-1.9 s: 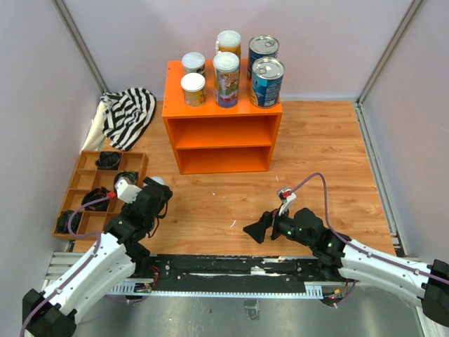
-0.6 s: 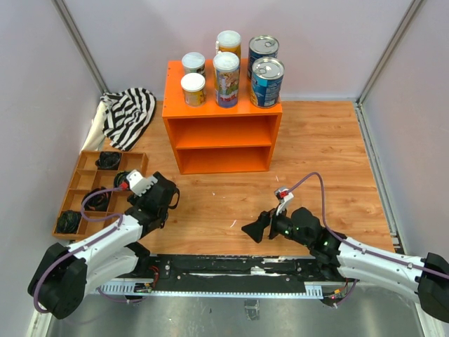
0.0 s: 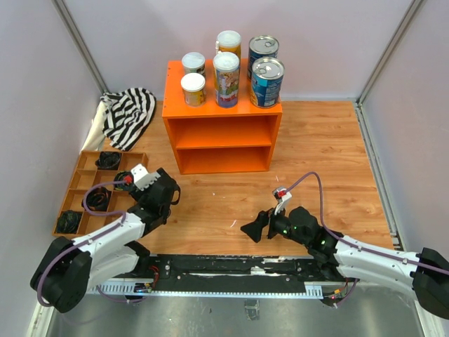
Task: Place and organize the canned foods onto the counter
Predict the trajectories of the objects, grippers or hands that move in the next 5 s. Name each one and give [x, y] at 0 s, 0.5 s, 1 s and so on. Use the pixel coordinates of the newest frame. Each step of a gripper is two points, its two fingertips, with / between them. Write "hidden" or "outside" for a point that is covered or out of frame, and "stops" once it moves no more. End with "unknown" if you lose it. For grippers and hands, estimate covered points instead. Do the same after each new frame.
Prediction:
white-lidded can with green and orange label: hidden hidden hidden hidden hidden hidden hidden hidden [148, 90] [159, 83] [158, 76]
robot's left gripper: [148, 191]/[167, 178] [151, 189]/[169, 178] [152, 188]/[168, 179] [148, 189]/[164, 180] [142, 177]/[159, 166] [133, 153]/[152, 144] [125, 132]/[147, 124] [122, 112]/[146, 103] [134, 97]/[159, 91] [147, 86]/[171, 84] [142, 75]/[166, 74]

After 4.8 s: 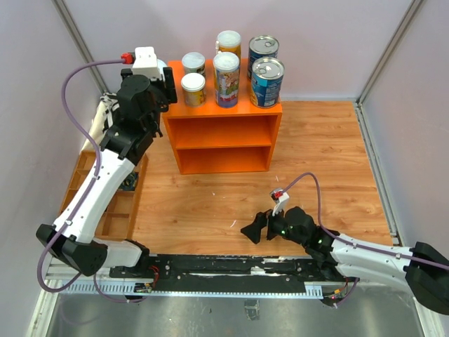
white-lidded can with green and orange label: [157, 77] [161, 75] [165, 75] [169, 76] stops
robot's left gripper: [144, 80]/[168, 79] [152, 74]/[175, 75] [152, 77]/[174, 78] [157, 78]/[178, 79] [158, 76]/[180, 78] [159, 76]/[180, 77] [159, 76]/[181, 76] [157, 72]/[181, 72] [151, 66]/[176, 65] [150, 63]/[174, 62] [123, 63]/[143, 52]

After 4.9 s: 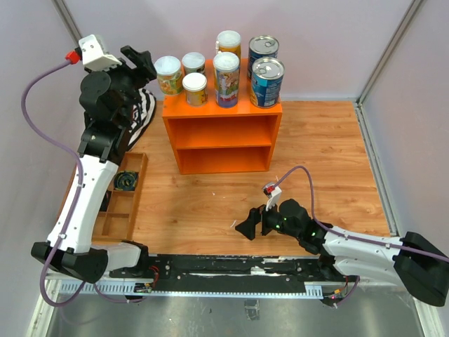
robot's left gripper: [125, 61]/[147, 51] [122, 69]/[127, 64] [142, 70]/[143, 68] [150, 72]/[151, 71] [156, 72]/[156, 71] [160, 72]/[161, 71] [155, 74]/[156, 73] [136, 101]/[142, 95] [132, 159]/[150, 146] [153, 180]/[173, 170] unknown
robot's right gripper: [236, 227]/[251, 217] [236, 227]/[251, 216] [236, 228]/[252, 217] [236, 227]/[251, 217] [236, 227]/[251, 217] [236, 228]/[251, 217] [236, 227]/[251, 217] [237, 226]/[252, 216] [261, 215]/[283, 209] [294, 207]/[321, 211] unknown

